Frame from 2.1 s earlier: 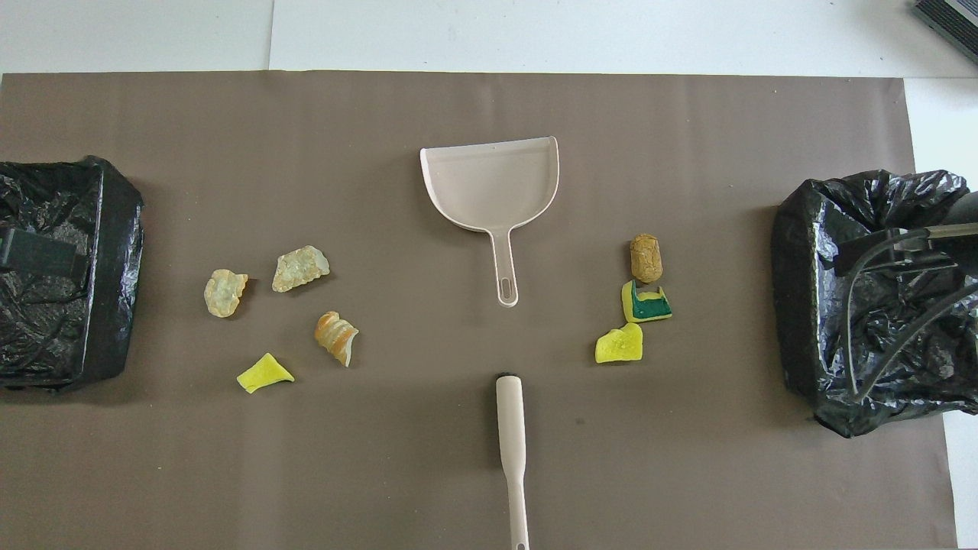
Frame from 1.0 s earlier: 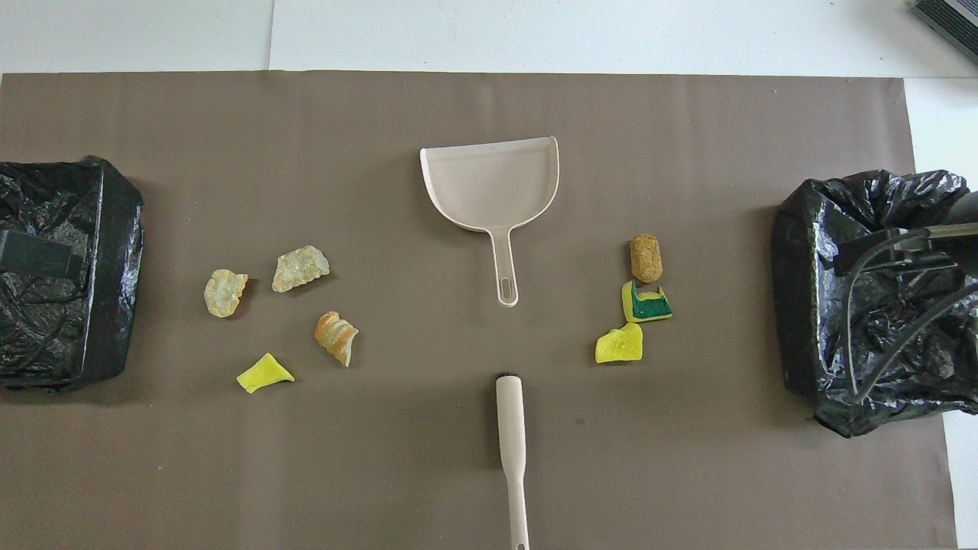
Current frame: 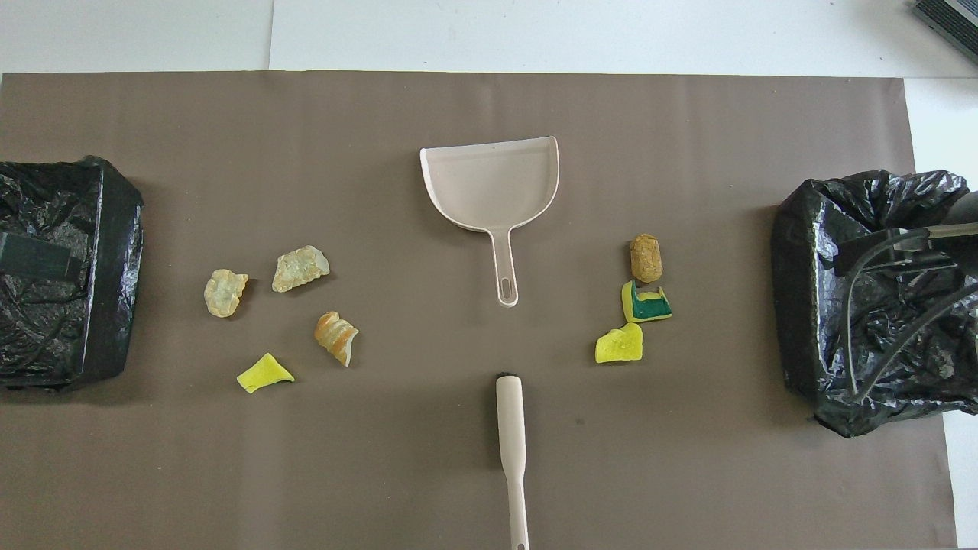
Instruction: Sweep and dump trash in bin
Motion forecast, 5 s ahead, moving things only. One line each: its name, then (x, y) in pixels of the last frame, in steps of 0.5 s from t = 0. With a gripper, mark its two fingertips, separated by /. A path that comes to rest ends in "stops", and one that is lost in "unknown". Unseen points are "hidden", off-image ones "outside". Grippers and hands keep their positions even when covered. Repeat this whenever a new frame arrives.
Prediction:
robot's left gripper: (70, 269)/outside (74, 277)/outside (75, 282)/outside (116, 301)/(22, 285) (280, 349)/(198, 333) (446, 426)/(375, 415) (534, 477)/(472, 471) (545, 508)/(485, 502) (536, 513)/(488, 513) (533, 516)/(501, 517) (521, 526)/(505, 527)
robot's right gripper: (932, 256)/(844, 261) (932, 256)/(844, 261) (932, 256)/(844, 261) (932, 259)/(844, 264) (928, 262)/(839, 268) (914, 286)/(828, 293) (793, 271)/(720, 278) (680, 259)/(619, 264) (591, 247)/(531, 249) (545, 251)/(489, 259) (542, 243)/(487, 250)

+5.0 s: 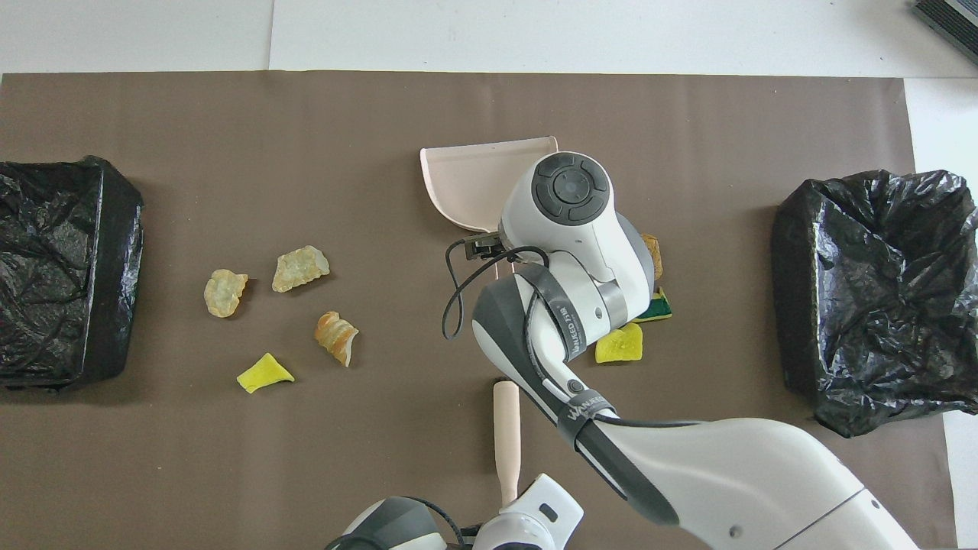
beige dustpan: (492, 199) (492, 199) (492, 201) (483, 214) (500, 279) (478, 333) (453, 343) (434, 348) stops
beige hand brush: (509, 466) (485, 459) (403, 405) (289, 344) (214, 368) (233, 393) (278, 382) (341, 379) (378, 378) (336, 342) (279, 309)
striped croissant piece: (336, 338) (336, 338) (336, 338) (336, 338) (336, 338) (336, 338) (344, 338) (384, 346) (430, 362) stops
yellow sponge wedge: (264, 373) (264, 373) (264, 373) hidden (265, 373) (279, 372) (318, 370) (360, 369) (379, 363) (378, 337) (376, 310)
robot's left gripper: (521, 527)/(505, 527) (498, 519)/(482, 521) (427, 459)/(411, 462) (307, 391)/(290, 397) (238, 414)/(220, 421) (242, 441)/(225, 445) (273, 431)/(257, 428) (336, 428)/(321, 425) (381, 436)/(366, 431) (321, 391)/(305, 387) (283, 369)/(267, 366)
robot's right gripper: (542, 243)/(487, 250) (534, 249)/(487, 256) (522, 257)/(503, 261) (537, 258)/(522, 268) (588, 305)/(580, 325) (561, 338)/(557, 358) (527, 352)/(522, 371) (516, 360)/(510, 378) stops

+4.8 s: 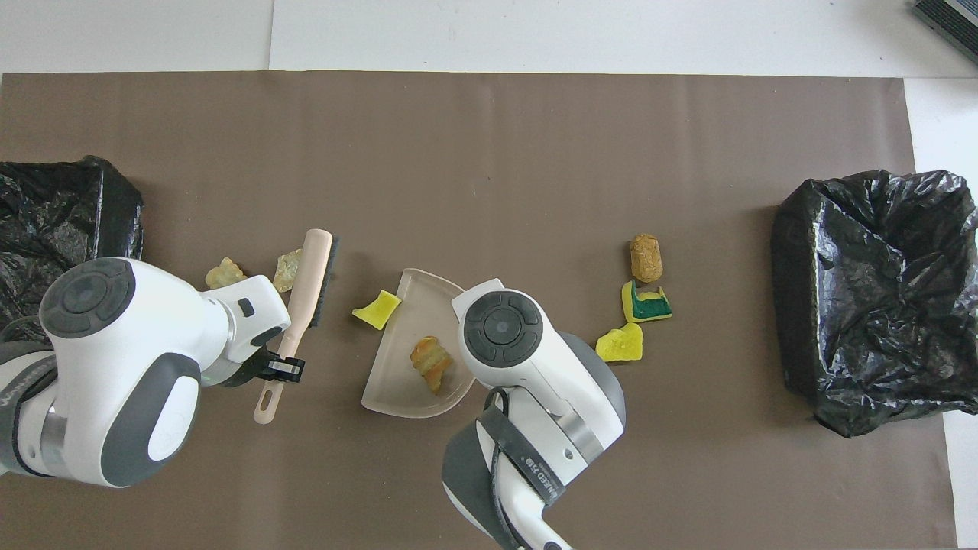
beige dustpan: (434, 348) (434, 348) (434, 348) (434, 348) (434, 348) (434, 348) (434, 350) (434, 352) (434, 353) (457, 343) (506, 299)
beige hand brush: (300, 319) (253, 297) (201, 286) (190, 284) (250, 301) (325, 338) (371, 359) (380, 364) (375, 365) (340, 350) (329, 345)
small pale dumpling: (229, 283) hidden hidden (243, 287) (288, 307) (362, 344) (403, 365) (412, 370) (412, 370) (422, 363) (471, 316)
large pale dumpling: (301, 269) (301, 269) (301, 269) (303, 269) (312, 275) (379, 309) (418, 328) (427, 333) (427, 333) (430, 321) (486, 273)
striped croissant piece: (431, 362) (431, 362) (431, 362) (431, 362) (431, 362) (431, 362) (443, 377) (448, 381) (449, 381) (467, 372) (517, 331)
yellow sponge wedge: (376, 310) (376, 310) (376, 310) (376, 310) (376, 310) (405, 324) (444, 337) (451, 341) (451, 340) (469, 330) (522, 285)
robot's left gripper: (288, 373)/(272, 369) (243, 347)/(226, 345) (171, 325)/(154, 322) (170, 332)/(154, 329) (233, 347)/(218, 342) (308, 385)/(294, 378) (350, 407)/(336, 400) (363, 413)/(348, 406) (357, 417)/(343, 410) (326, 401)/(310, 396) (317, 397)/(300, 392)
robot's right gripper: (516, 360)/(510, 378) (516, 360)/(510, 378) (516, 360)/(510, 378) (516, 360)/(510, 378) (516, 360)/(510, 378) (516, 360)/(510, 379) (516, 360)/(511, 378) (519, 359)/(514, 378) (519, 359)/(514, 377) (535, 350)/(530, 369) (599, 313)/(593, 333)

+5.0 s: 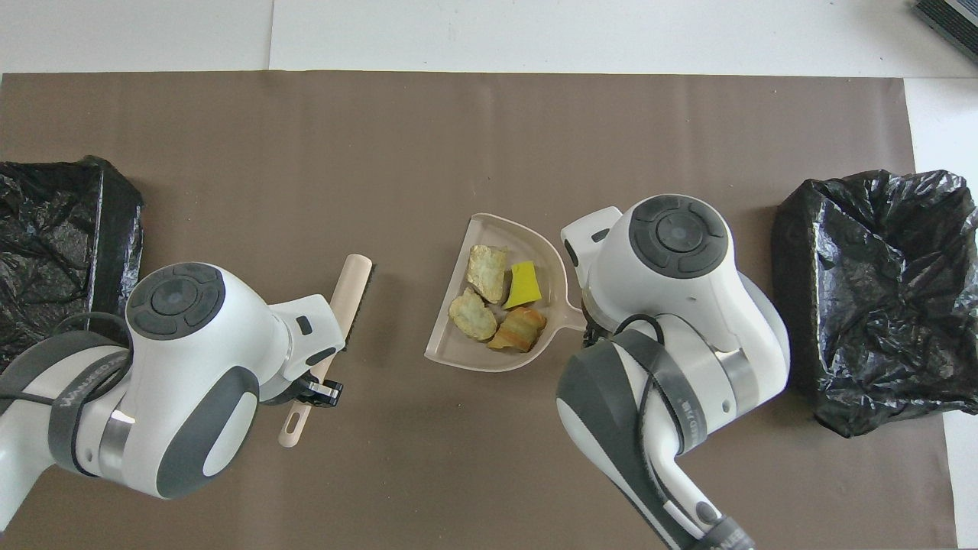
beige dustpan: (507, 298) (666, 240) (866, 260) (950, 292) (938, 298) (946, 316) (965, 314) (969, 305) (909, 288) (788, 274) (663, 251)
beige hand brush: (329, 345) (375, 384) (450, 449) (463, 467) stops
small pale dumpling: (472, 315) (620, 255) (815, 278) (901, 320) (866, 323) (848, 326) (849, 327) (850, 327) (850, 327) hidden hidden
large pale dumpling: (487, 272) (641, 209) (832, 232) (909, 266) (871, 278) (856, 290) (864, 289) (867, 286) (868, 287) hidden hidden
striped croissant piece: (518, 330) (664, 279) (861, 298) (953, 323) (910, 333) (886, 345) (887, 344) (888, 342) hidden hidden hidden
yellow sponge wedge: (523, 284) (678, 230) (872, 247) (957, 273) (921, 283) (911, 297) (914, 300) (903, 302) (847, 293) hidden hidden
robot's left gripper: (317, 397)/(301, 392) (372, 437)/(355, 434) (455, 510)/(439, 509) (474, 534)/(458, 534) (474, 532)/(458, 533) (473, 473)/(419, 474) (388, 357)/(322, 348) (246, 272)/(165, 260) (89, 256)/outside (15, 232)/outside (20, 228)/outside
robot's right gripper: (600, 312)/(594, 332) (768, 270)/(759, 290) outside outside outside outside outside outside outside (931, 315)/(917, 339) (732, 321)/(713, 336)

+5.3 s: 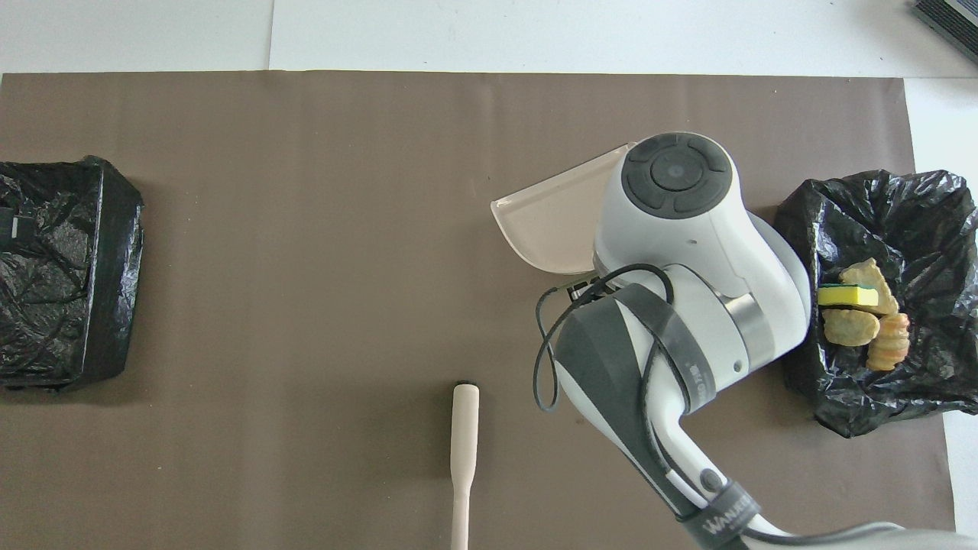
beige dustpan: (579, 222) (496, 169) (463, 183) (459, 194) (458, 196) (458, 196) (458, 196) (458, 196) (458, 196) (458, 195) (444, 208)
beige hand brush: (463, 466) (463, 466) (463, 466) (463, 466) (463, 466) (463, 466) (463, 466) (464, 468) (527, 437) (626, 382) (671, 339)
robot's left gripper: (23, 229)/outside (25, 233)/outside (22, 243)/outside (27, 246)/outside (66, 242)/outside (275, 201)/(201, 174) (416, 237)/(354, 213) (468, 252)/(413, 238) (474, 262)/(428, 252) (455, 247)/(437, 244) (424, 241)/(407, 233)
robot's right gripper: (631, 289)/(610, 297) (505, 234)/(485, 233) (466, 245)/(447, 243) (467, 259)/(434, 255) (497, 343)/(432, 343) (491, 472)/(429, 473) (499, 522)/(442, 525) (478, 526)/(461, 527) (525, 502)/(508, 503) (647, 432)/(629, 433) (721, 381)/(704, 384)

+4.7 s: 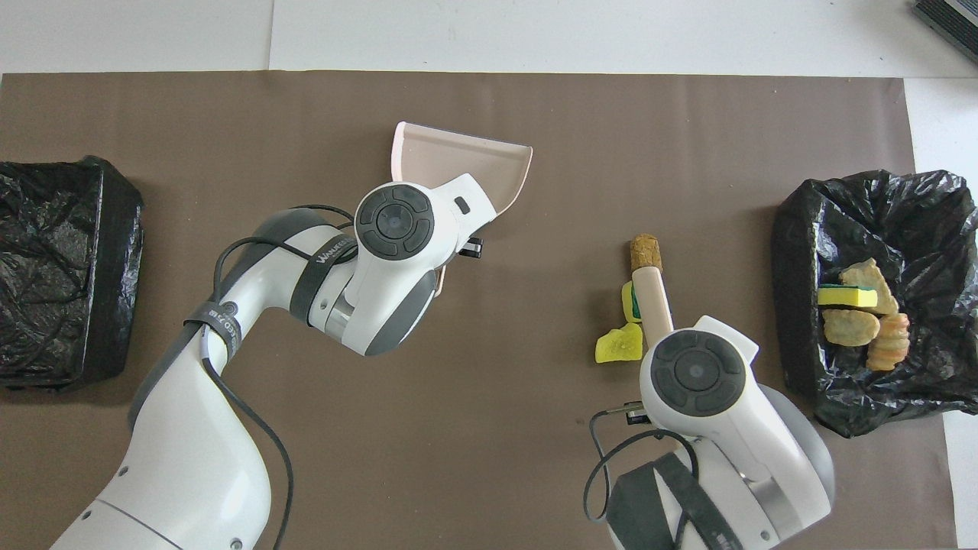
beige dustpan: (457, 194) (435, 217) (419, 255) (423, 271) (423, 278) (422, 281) (426, 310) stops
beige hand brush: (665, 359) (675, 325) (658, 314) (597, 326) (567, 328) (622, 314) (553, 351) (520, 354) (554, 377) (616, 405) (538, 390)
brown nugget: (646, 258) (643, 258) (623, 260) (560, 274) (509, 284) (510, 284) (509, 284) (454, 288) (424, 290) stops
green and yellow sponge piece: (646, 304) (645, 304) (625, 307) (562, 319) (520, 331) (524, 324) (512, 327) (459, 326) (429, 325) stops
yellow sponge chunk: (619, 345) (619, 345) (611, 349) (593, 350) hidden (594, 356) hidden hidden hidden (575, 345) (509, 335)
robot's left gripper: (450, 244)/(432, 240) (395, 254)/(380, 241) (361, 286)/(353, 269) (359, 300)/(354, 282) (356, 296)/(354, 278) (355, 299)/(353, 280) (356, 321)/(356, 302) stops
robot's right gripper: (689, 407)/(671, 410) (718, 359)/(701, 362) (687, 352)/(671, 354) (622, 367)/(607, 369) (594, 377)/(580, 383) (655, 354)/(640, 361) (579, 394)/(564, 397) (497, 409)/(482, 411) (600, 424)/(582, 427) (646, 461)/(629, 463) (553, 441)/(538, 442)

